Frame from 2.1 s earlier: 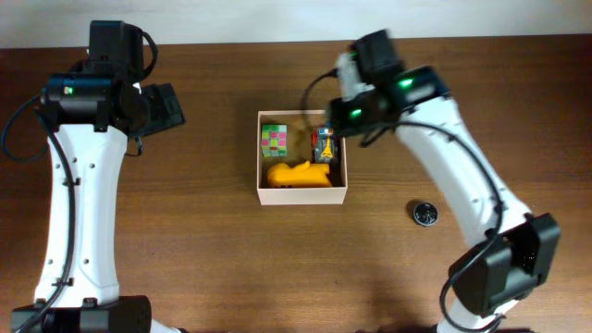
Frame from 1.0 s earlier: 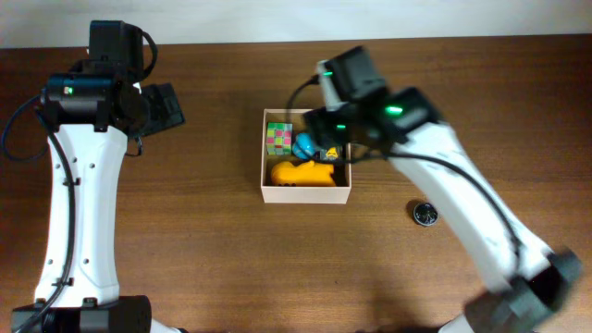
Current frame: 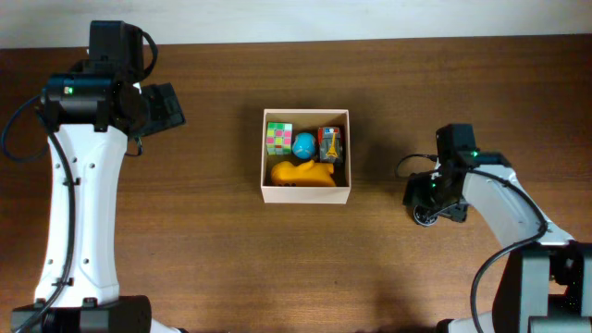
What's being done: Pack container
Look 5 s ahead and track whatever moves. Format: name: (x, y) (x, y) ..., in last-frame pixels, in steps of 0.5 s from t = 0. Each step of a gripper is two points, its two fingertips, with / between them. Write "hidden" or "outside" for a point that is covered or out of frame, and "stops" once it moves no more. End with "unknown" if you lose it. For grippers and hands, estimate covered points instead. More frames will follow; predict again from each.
small black round object: (425, 214) (425, 214) (424, 206) (426, 193) hidden hidden (297, 155) stops
robot's right gripper: (408, 201)/(441, 212) (409, 209)/(431, 216) (410, 210)/(428, 217) (397, 153)/(413, 157) (291, 144)/(307, 138) (282, 155)/(314, 140) (314, 137)/(359, 116) (352, 157)/(408, 129) (428, 167)/(496, 150) (446, 208)/(501, 213) (426, 233)/(475, 236)

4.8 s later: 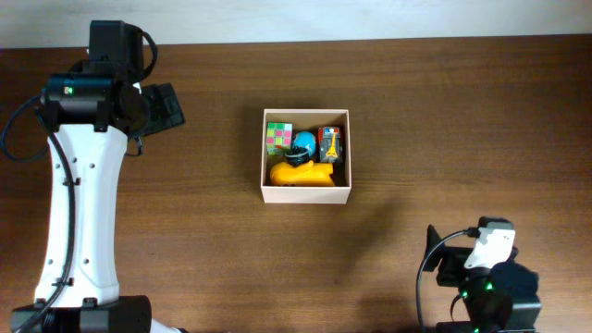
robot's left gripper: (115, 132)/(167, 114) (115, 132)/(168, 114) (115, 132)/(168, 114) (115, 132)/(168, 114) (107, 124)/(160, 105) (99, 133)/(161, 125) (122, 209)/(177, 203) (146, 229)/(196, 226) stops
robot's right gripper: (430, 227)/(480, 231) (420, 238)/(467, 241) (416, 241)/(461, 244) stops

